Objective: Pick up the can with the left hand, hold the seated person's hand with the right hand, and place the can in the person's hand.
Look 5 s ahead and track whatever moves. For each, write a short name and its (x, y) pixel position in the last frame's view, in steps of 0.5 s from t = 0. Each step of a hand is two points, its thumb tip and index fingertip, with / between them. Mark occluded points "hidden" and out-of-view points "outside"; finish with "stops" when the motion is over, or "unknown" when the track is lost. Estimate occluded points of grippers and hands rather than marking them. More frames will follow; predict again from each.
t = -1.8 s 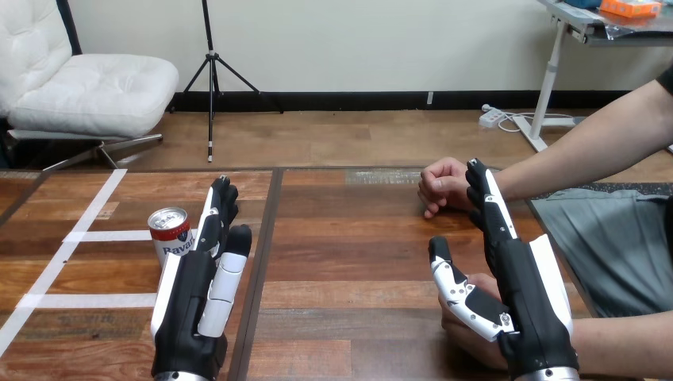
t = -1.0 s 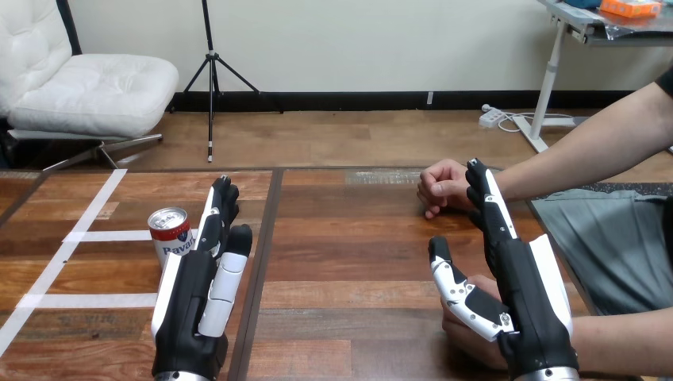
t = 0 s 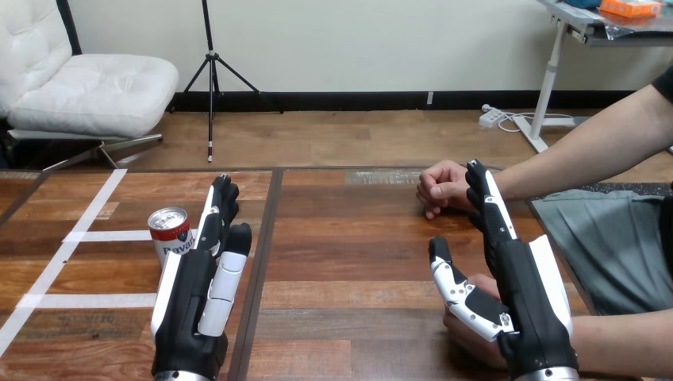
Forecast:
left robot hand: (242, 227)/(222, 178) (234, 225)/(201, 163) (216, 222)/(142, 155) (202, 219)/(93, 147) (201, 217)/(77, 141) (204, 216)/(83, 148) (208, 215)/(94, 159) (216, 211)/(105, 163) (222, 213)/(114, 167) (224, 222)/(122, 177) (216, 228)/(126, 176)

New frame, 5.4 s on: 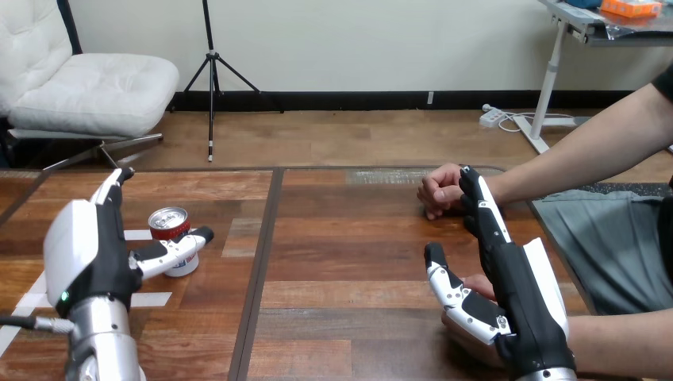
left robot hand: (208, 233)/(129, 172) (204, 228)/(137, 160) (204, 222)/(142, 148) (209, 223)/(151, 148) (216, 222)/(162, 148) (229, 225)/(178, 150) (233, 233)/(186, 159) (234, 239)/(190, 165) (232, 241)/(189, 169) (230, 243)/(187, 172) (226, 243)/(181, 173)

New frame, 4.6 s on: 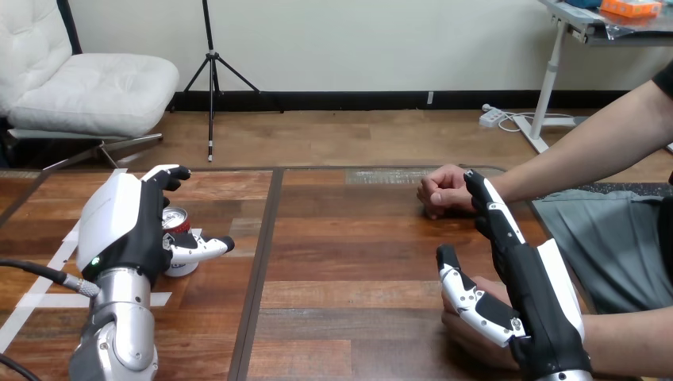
left robot hand: (229, 243)/(186, 173) (225, 243)/(180, 173) (221, 241)/(174, 172) (217, 238)/(167, 167) (216, 242)/(165, 171) (214, 254)/(164, 187) (215, 261)/(165, 199) (218, 256)/(169, 197) (218, 250)/(170, 193) (217, 247)/(168, 190) (215, 244)/(164, 186)

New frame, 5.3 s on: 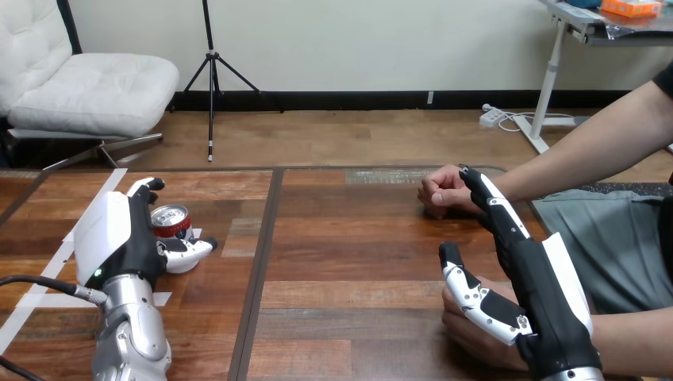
left robot hand: (213, 243)/(161, 183) (209, 239)/(156, 182) (203, 234)/(149, 184) (201, 232)/(146, 184) (204, 237)/(148, 188) (207, 242)/(149, 193) (213, 239)/(157, 192) (215, 235)/(160, 189) stops

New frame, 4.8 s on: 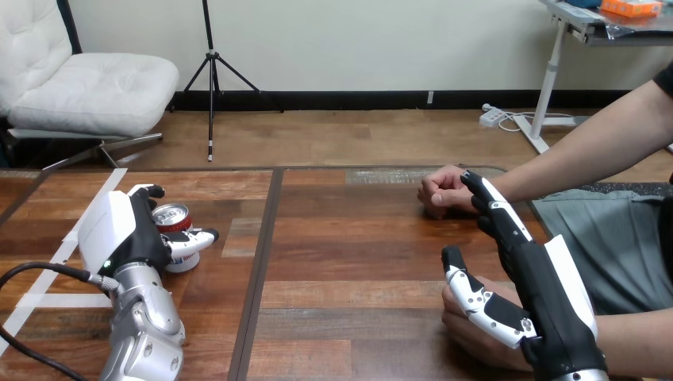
red and white drink can: (177, 238) (180, 240) (185, 242) (193, 246) (195, 248) (196, 248) (197, 247) (196, 239) (197, 233) stops
left robot hand: (214, 234)/(161, 192) (214, 235)/(166, 193) (213, 234)/(171, 194) (213, 227)/(175, 196) (212, 223)/(178, 198) (213, 221)/(180, 198) (217, 225)/(183, 197) (221, 235)/(180, 194) (227, 237)/(177, 191) (230, 235)/(177, 191) (231, 234)/(179, 192)

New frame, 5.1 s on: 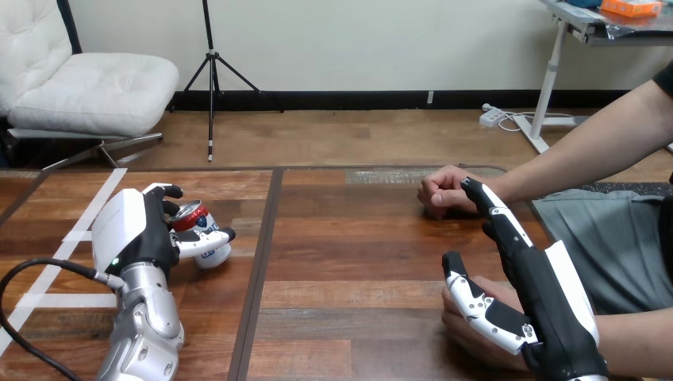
left robot hand: (231, 234)/(180, 192) (230, 237)/(180, 195) (232, 234)/(183, 191) (235, 229)/(188, 182) (241, 222)/(198, 169) (243, 220)/(201, 165) (241, 224)/(198, 170) (236, 229)/(190, 176) (231, 234)/(183, 182) stops

